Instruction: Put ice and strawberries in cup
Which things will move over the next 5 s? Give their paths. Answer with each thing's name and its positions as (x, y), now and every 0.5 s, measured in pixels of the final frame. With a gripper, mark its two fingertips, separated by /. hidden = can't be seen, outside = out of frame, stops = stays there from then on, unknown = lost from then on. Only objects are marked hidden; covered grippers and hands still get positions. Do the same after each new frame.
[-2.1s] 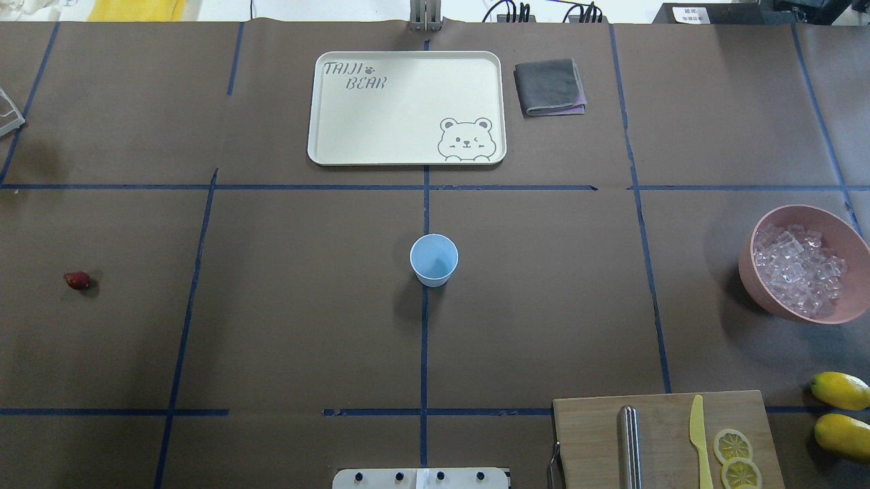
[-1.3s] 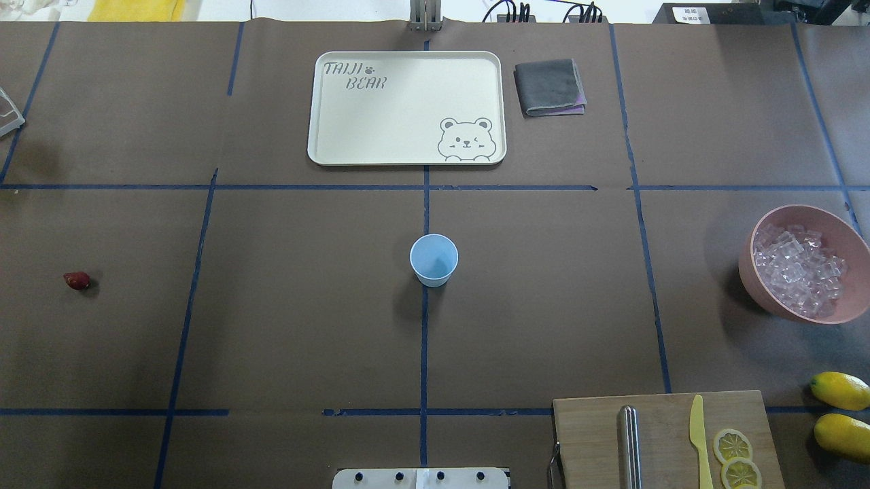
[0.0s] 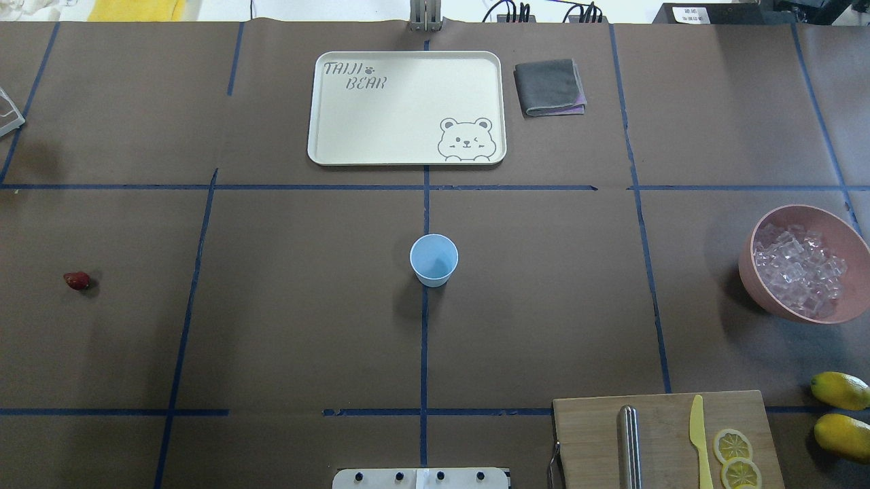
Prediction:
clear ice cube: (814, 274) (814, 274) (814, 274) (814, 274) (814, 274) (814, 274) (814, 274) (814, 274) (821, 269) (830, 248) (710, 215)
robot's right gripper: outside (844, 264)/outside (827, 279)/outside (819, 284)/(861, 266) (819, 283)/(853, 268) (815, 281)/(848, 267) (814, 283)/(845, 269) (809, 277)/(833, 266) (817, 272)/(827, 267) (833, 244)/(846, 239) (703, 205)/(716, 207)

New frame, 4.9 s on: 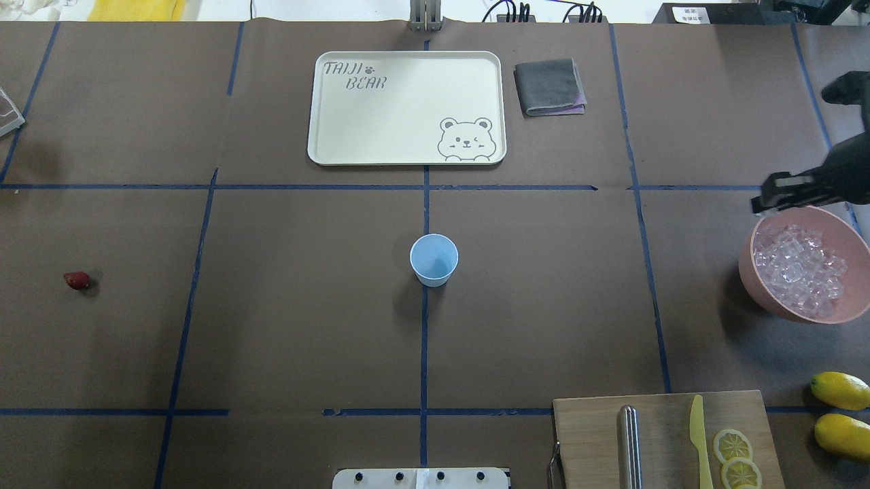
clear ice cube: (761, 212) (561, 224) (465, 241) (447, 255) (436, 264) stops
robot's right gripper: (752, 209)/(765, 209) (546, 219)/(559, 223) (446, 235)/(458, 240) (418, 237)/(443, 246) (422, 229)/(461, 244) (564, 211)/(603, 222) (740, 228)/(780, 226) (786, 257)/(831, 247) (786, 261)/(833, 251) (778, 273)/(821, 261) (778, 279)/(816, 269)

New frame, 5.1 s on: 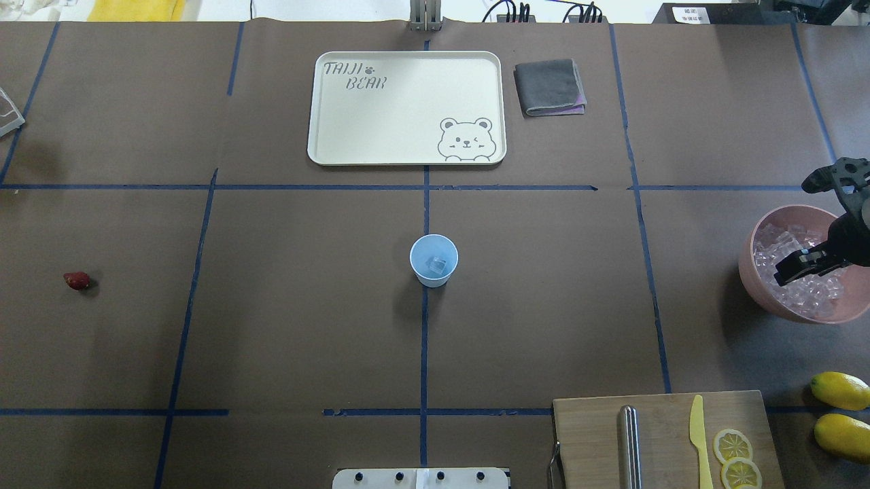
clear ice cube: (782, 280) (782, 280) (782, 280) (782, 280) (779, 274) (776, 268) (754, 256) (617, 232) (474, 240) (439, 250) (433, 257)
robot's right gripper: (778, 281)/(815, 272) (776, 285)/(808, 276) (777, 284)/(802, 277) (778, 283)/(800, 276) (777, 282)/(799, 276) (782, 281)/(794, 277) (761, 255)/(773, 252) (605, 230)/(618, 232) (455, 240)/(468, 243) (426, 248)/(439, 251) (420, 251)/(443, 257)

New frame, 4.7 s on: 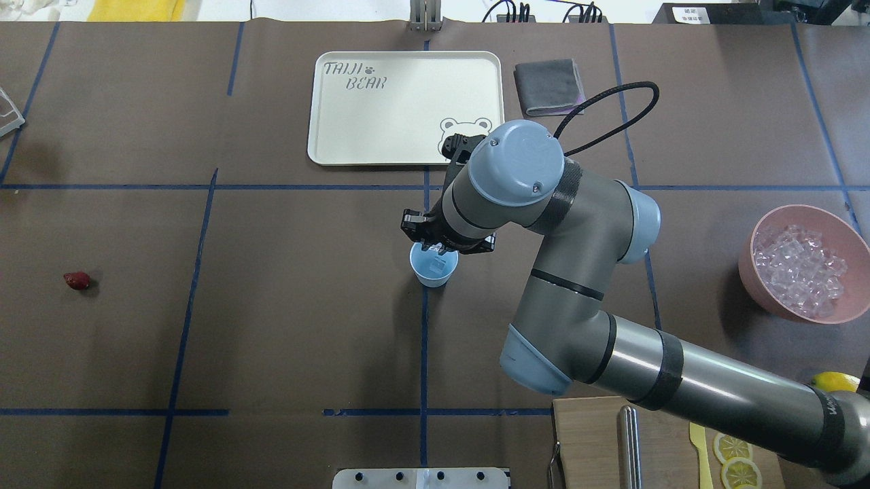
clear ice cube: (436, 249) (430, 264) stops
clear ice cube: (786, 262) (786, 262) hidden (786, 262) (786, 262) (786, 262) (786, 262) (786, 262) (786, 257) (714, 249) (603, 242)
robot's right gripper: (425, 247)/(439, 250) (413, 249)/(452, 258) (533, 218)/(573, 227) (719, 229)/(759, 221) (767, 249)/(810, 229) (772, 256)/(812, 236) (778, 261)/(816, 243) (781, 261)/(811, 248) (786, 255)/(796, 250) (779, 237)/(789, 232) (682, 207)/(693, 206)

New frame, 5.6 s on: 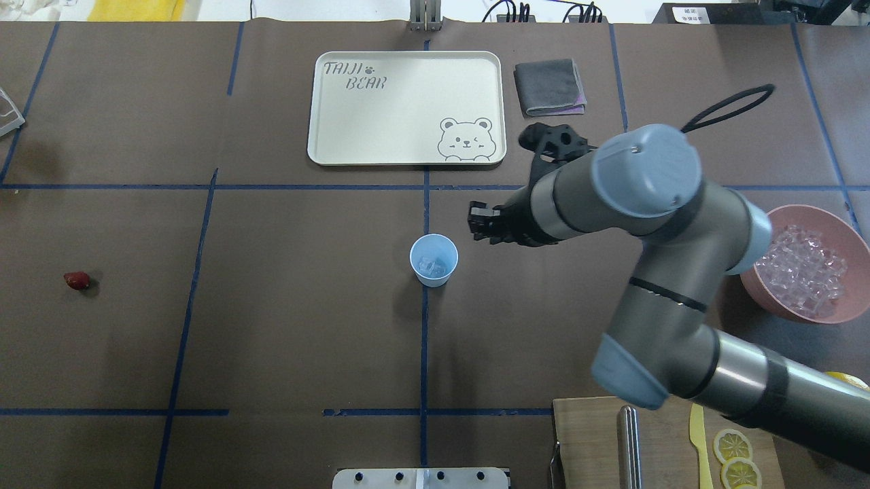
clear ice cube: (477, 234) (462, 243) (447, 253) (435, 261) stops
robot's left gripper: outside outside outside outside outside/(16, 238) outside/(31, 253) (1, 258)/(53, 255) (52, 281)/(101, 275) (55, 279)/(103, 274) (55, 279)/(98, 276) (57, 278)/(93, 275)
robot's right gripper: (480, 236)/(492, 239) (424, 250)/(437, 253) (413, 248)/(445, 255) (440, 232)/(492, 245) (645, 191)/(698, 203) (848, 214)/outside outside outside stops

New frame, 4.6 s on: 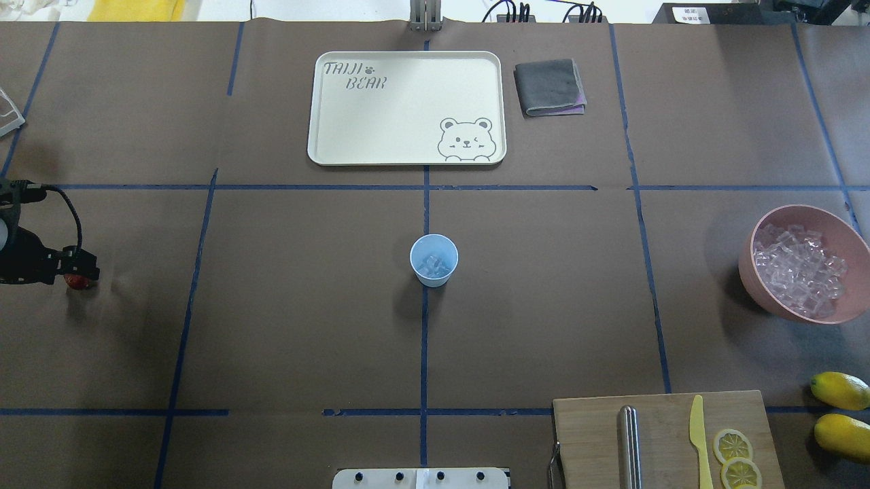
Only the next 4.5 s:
red strawberry: (78, 281) (78, 281) (107, 269) (197, 232) (347, 233) (427, 230) (430, 242) (432, 254) stops
robot's left gripper: (54, 279)/(97, 275) (57, 278)/(93, 275) (79, 275)/(95, 273) (186, 233)/(201, 228) (350, 232)/(366, 227) (419, 228)/(436, 223) (410, 236)/(428, 231) (403, 246)/(435, 237) (328, 233)/(369, 221) (144, 206)/(189, 214)

